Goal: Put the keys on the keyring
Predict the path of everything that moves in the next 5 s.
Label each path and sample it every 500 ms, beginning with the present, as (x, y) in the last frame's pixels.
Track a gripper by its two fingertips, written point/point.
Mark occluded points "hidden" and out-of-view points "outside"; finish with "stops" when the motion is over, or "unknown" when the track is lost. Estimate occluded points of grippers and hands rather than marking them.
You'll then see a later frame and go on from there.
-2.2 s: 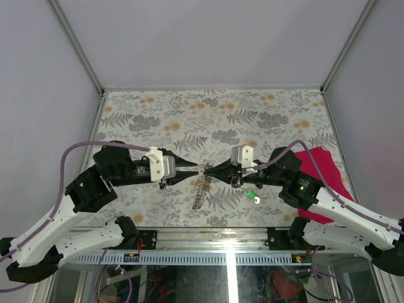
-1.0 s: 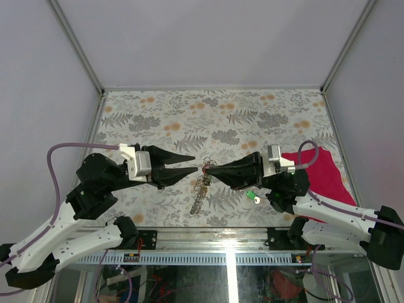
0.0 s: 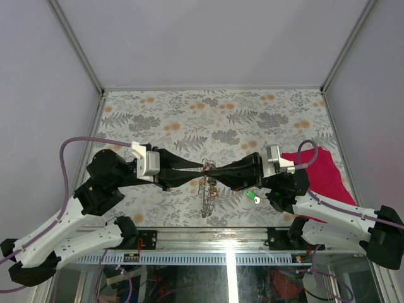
large metal keyring with clips: (208, 189) (205, 188) (205, 188) (207, 189) (206, 189) (205, 189) (203, 188) (208, 189) (220, 192) (246, 193) (268, 181)
robot's left gripper: (206, 167)/(206, 172) (207, 172)/(207, 172) (205, 174)/(205, 174) (203, 176)/(203, 176) (203, 176)/(203, 176) (193, 164)/(195, 181) (193, 159)/(198, 174) (192, 161)/(195, 176) (200, 160)/(203, 173) (215, 162)/(219, 170) (228, 165)/(233, 168)
robot's right gripper: (206, 171)/(206, 171) (207, 173)/(207, 169) (212, 174)/(212, 166) (207, 178)/(208, 170) (204, 173)/(204, 173) (205, 174)/(205, 174) (208, 171)/(208, 171) (211, 174)/(211, 174) (220, 179)/(220, 179) (246, 179)/(246, 179) (278, 164)/(278, 164)

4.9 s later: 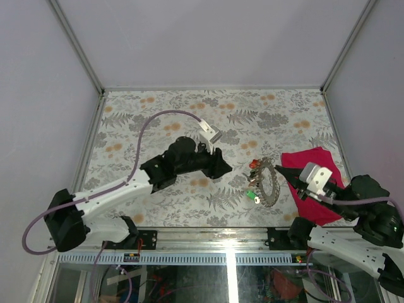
large metal keyring with clips: (266, 182) (279, 171) (288, 167) (287, 168) (287, 170) (284, 170) (284, 171) (284, 171) (286, 172) (285, 171) (282, 170)
robot's left gripper: (227, 163)/(231, 167) (241, 183)/(247, 185) (252, 191)/(259, 192) (253, 192)/(258, 193) (252, 193)/(257, 194) (254, 194)/(256, 194) (253, 194)/(254, 194) (254, 192)/(258, 195) (258, 193)/(263, 196) (254, 193)/(258, 195) (241, 198)/(244, 201)
robot's right gripper: (274, 166)/(274, 166) (301, 154)/(301, 154) (305, 152)/(305, 152) (302, 153)/(302, 153) (300, 154)/(300, 154) stops

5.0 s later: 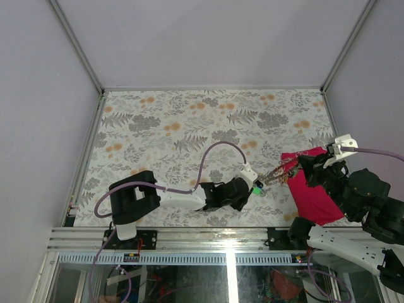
large metal keyring with clips: (282, 170) (285, 171) (286, 172) (286, 172) (283, 172) (281, 172) (279, 173) (277, 173) (274, 174) stops
key with green tag: (256, 190) hidden hidden hidden hidden hidden hidden (211, 210) stops
robot's left gripper: (243, 197)/(246, 200) (265, 189)/(268, 191) (266, 188)/(270, 190) (262, 186)/(266, 188) (250, 191)/(253, 194) (228, 201)/(231, 204) (203, 192)/(213, 198) (203, 190)/(213, 196) (207, 198)/(216, 205) (211, 198)/(218, 203) (214, 201)/(219, 206)
robot's right gripper: (299, 155)/(299, 155) (302, 156)/(302, 156) (301, 157)/(301, 157) (301, 157)/(301, 157) (300, 157)/(300, 157) (295, 156)/(295, 156) (292, 156)/(292, 156) (290, 157)/(290, 157) (288, 157)/(288, 157) stops

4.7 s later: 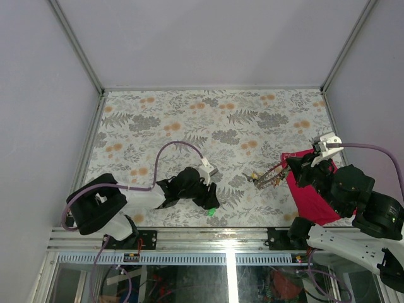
large metal keyring with clips: (273, 174) (273, 174) (272, 174) (272, 174) (261, 181) (246, 190) (226, 196) (220, 192) (214, 194) (207, 198) (205, 195)
key with green tag: (211, 210) (212, 212) (214, 213) (214, 211) (215, 198) (216, 182) (214, 171) (209, 170) (206, 171) (205, 174) (203, 171)
robot's left gripper: (213, 199)/(220, 204) (213, 203)/(217, 207) (214, 206)/(215, 207) (214, 204)/(214, 204) (216, 196)/(216, 196) (220, 179)/(220, 179) (212, 165)/(212, 165) (203, 164)/(203, 164) (205, 168)/(205, 168) (204, 170)/(204, 170) (201, 172)/(201, 172)
robot's right gripper: (287, 158)/(287, 158) (287, 158)/(287, 158) (286, 158)/(286, 158) (286, 158)/(286, 158) (274, 164)/(274, 164) (249, 179)/(249, 179) (231, 183)/(231, 183) (220, 183)/(220, 183) (214, 179)/(214, 179) (209, 183)/(209, 183) (207, 179)/(207, 179)

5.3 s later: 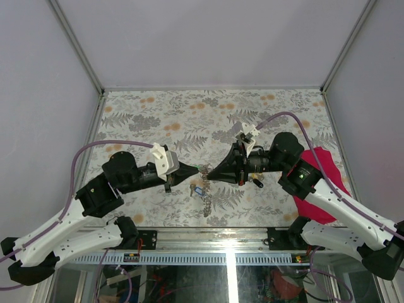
large metal keyring with clips: (206, 191) (205, 190) (203, 190) (204, 190) (206, 188) (208, 185) (211, 181) (210, 184) (213, 183) (214, 185) (216, 186)
key with green tag: (201, 169) (202, 170) (203, 171) (203, 172) (204, 174) (204, 173) (205, 172) (210, 175) hidden hidden hidden
robot's left gripper: (200, 171)/(200, 171) (201, 171)/(201, 171) (202, 172)/(202, 172) (202, 173)/(202, 173) (203, 175)/(203, 175) (203, 174)/(203, 174) (203, 173)/(203, 174) (201, 164)/(204, 174) (208, 159)/(211, 168) (214, 165)/(215, 169) (217, 171)/(217, 171)
robot's right gripper: (208, 177)/(208, 177) (206, 175)/(206, 175) (206, 172)/(206, 172) (207, 171)/(207, 171) (208, 170)/(208, 170) (209, 168)/(209, 168) (211, 166)/(211, 166) (215, 164)/(215, 164) (216, 166)/(216, 166) stops

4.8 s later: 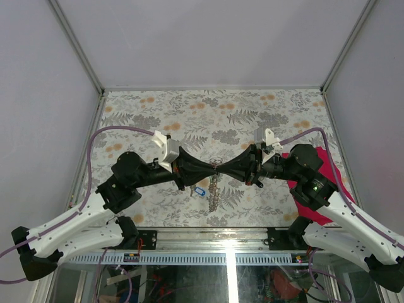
large metal keyring with clips: (215, 185) (216, 187) (211, 190) (210, 200) (208, 199) (208, 196) (209, 196) (210, 197) (213, 196) (217, 196) (217, 198)
key with green tag: hidden hidden (204, 183) (200, 191) (203, 191) hidden (200, 188) (203, 189) hidden hidden (204, 194)
robot's left gripper: (217, 169)/(217, 171) (216, 171)/(217, 171) (211, 174)/(211, 174) (209, 184)/(209, 184) (208, 182)/(208, 182) (208, 181)/(208, 182) (207, 179)/(208, 180) (206, 176)/(207, 182) (209, 177)/(210, 183) (210, 182)/(210, 182) (211, 184)/(211, 185)
robot's right gripper: (217, 168)/(217, 168) (218, 170)/(218, 169) (221, 180)/(221, 170) (214, 183)/(213, 174) (210, 183)/(209, 178) (208, 182)/(208, 179) (208, 180)/(208, 180) (211, 180)/(211, 180) (212, 180)/(212, 180) (213, 178)/(213, 178) (216, 182)/(215, 176)

